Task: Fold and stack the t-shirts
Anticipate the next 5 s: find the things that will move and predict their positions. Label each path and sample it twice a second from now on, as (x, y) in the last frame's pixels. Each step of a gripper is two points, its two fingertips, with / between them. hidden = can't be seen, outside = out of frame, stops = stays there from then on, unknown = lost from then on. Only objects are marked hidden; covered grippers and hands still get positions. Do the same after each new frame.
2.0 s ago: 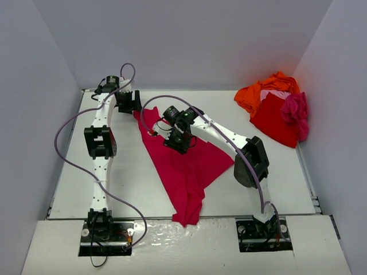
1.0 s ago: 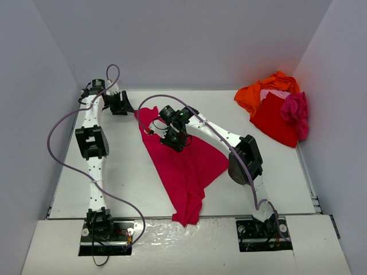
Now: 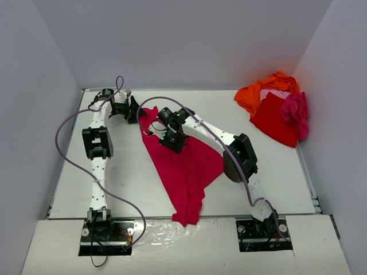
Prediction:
left gripper: (146, 114)/(139, 122) (140, 113)/(134, 119) (138, 112)/(133, 117) (140, 111)/(136, 117) (142, 111)/(138, 117) (142, 113)/(138, 119) (142, 114)/(138, 121) (143, 111)/(139, 118) (142, 110)/(138, 115) (141, 110)/(140, 112) (144, 110)/(142, 112)
right gripper: (160, 144)/(178, 154) (159, 146)/(177, 156) (159, 148)/(176, 157) (158, 149)/(175, 159) stops

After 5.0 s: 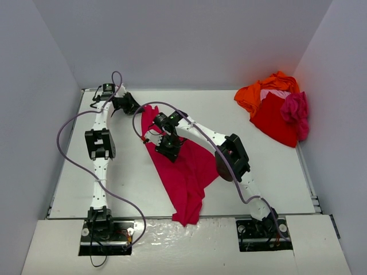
crimson t-shirt: (183, 161) (179, 159) (163, 154) (164, 154) (164, 154) (166, 151) (166, 151) (166, 151) (166, 151) (168, 148) (165, 131)
left gripper: (144, 109)/(143, 112) (129, 110)/(128, 112) (109, 98)/(108, 100) (111, 107)/(110, 109) (112, 108)/(111, 110) (112, 110)/(111, 112) (112, 111)/(111, 113) (112, 111)/(111, 113) (112, 111)/(111, 113) (110, 110)/(109, 112) (92, 98)/(90, 101)
right gripper: (156, 151)/(173, 163) (177, 129)/(193, 142) (187, 129)/(203, 142) (174, 112)/(189, 125) (173, 118)/(185, 132) (176, 115)/(187, 129) (175, 115)/(187, 129) (174, 114)/(186, 128) (177, 114)/(187, 126) (188, 118)/(192, 120) (208, 101)/(211, 103)

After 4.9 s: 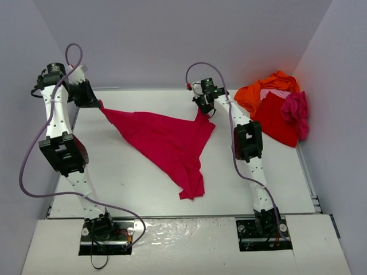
crimson t-shirt: (170, 143) (148, 85) (153, 136) (150, 155) (150, 157) (151, 158) (152, 159) (160, 162) (165, 165) stops
left gripper: (102, 104)/(100, 107) (53, 72)/(51, 76) (75, 96)/(74, 100) (88, 115)/(86, 117) (92, 128)/(91, 131) (96, 137)/(94, 139) (97, 142)/(95, 144) (97, 144)/(96, 146) (98, 145)/(96, 148) stops
right gripper: (201, 112)/(204, 113) (237, 56)/(238, 60) (227, 119)/(238, 125) (207, 143)/(219, 142) (162, 137)/(179, 146) (160, 120)/(177, 131) (160, 131)/(175, 142) (167, 141)/(182, 151) (170, 142)/(186, 151) (168, 137)/(183, 148) (169, 131)/(181, 143)

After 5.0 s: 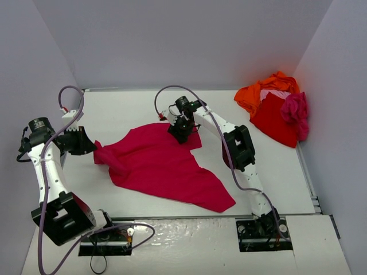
crimson t-shirt: (165, 165) (165, 165) (165, 165) (174, 154) (173, 155) (173, 154) (174, 153) stops
left gripper: (97, 147)/(96, 150) (97, 147)/(96, 150) (95, 146)/(94, 149) (89, 140)/(87, 143) (90, 143)/(88, 146) (91, 144)/(89, 147) (91, 144)/(89, 147) (90, 144)/(88, 147) (90, 144)/(88, 147) (90, 146)/(88, 149) (90, 147)/(88, 150)
right gripper: (169, 131)/(181, 143) (170, 131)/(183, 143) (181, 139)/(184, 142) (192, 125)/(196, 127) (185, 136)/(189, 138) (185, 138)/(189, 139) (185, 131)/(188, 132) (188, 136)/(191, 137) (189, 134)/(191, 136) (188, 133)/(192, 135) (185, 115)/(198, 128)

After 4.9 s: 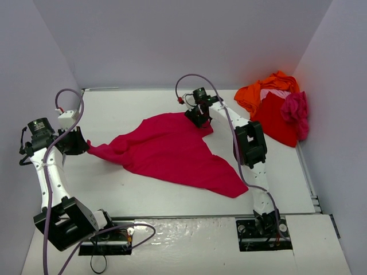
crimson t-shirt: (176, 153) (176, 153) (176, 153) (176, 153) (176, 153) (176, 153) (176, 153) (175, 136) (149, 120) (147, 148) (152, 148)
left gripper: (90, 147)/(88, 150) (89, 147)/(87, 150) (89, 147)/(87, 150) (89, 147)/(87, 150) (89, 148)/(87, 150) (90, 148)/(88, 151) (89, 149)/(87, 152) (71, 125)/(69, 128) (48, 125)/(45, 127) (20, 142)/(16, 144) (38, 104)/(36, 107)
right gripper: (186, 115)/(199, 127) (182, 118)/(194, 131) (184, 115)/(195, 129) (183, 114)/(194, 128) (183, 115)/(194, 129) (187, 122)/(194, 130) (192, 129)/(195, 131) (203, 95)/(206, 98) (227, 74)/(229, 77) (254, 80)/(257, 83) (249, 83)/(252, 87)

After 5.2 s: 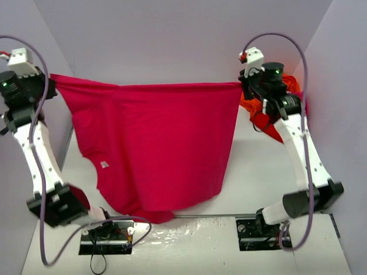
crimson t-shirt: (154, 140) (162, 144) (163, 143) (163, 144) (163, 146) (164, 151) (164, 152) (163, 155) stops
left gripper: (54, 79)/(53, 83) (97, 95)/(96, 98) (106, 94)/(104, 97) (103, 100)/(101, 103) (106, 108)/(104, 111) (109, 120)/(107, 122) (108, 123)/(107, 125) (107, 124)/(106, 126) (107, 126)/(106, 128) (116, 138)/(107, 140) (115, 133)/(108, 135)
right gripper: (240, 83)/(243, 87) (223, 100)/(226, 102) (221, 99)/(224, 101) (221, 97)/(224, 99) (221, 99)/(224, 101) (221, 100)/(224, 102) (224, 101)/(227, 104) (222, 114)/(225, 116) (224, 120)/(227, 122) (216, 126)/(230, 135) (226, 118)/(233, 123)

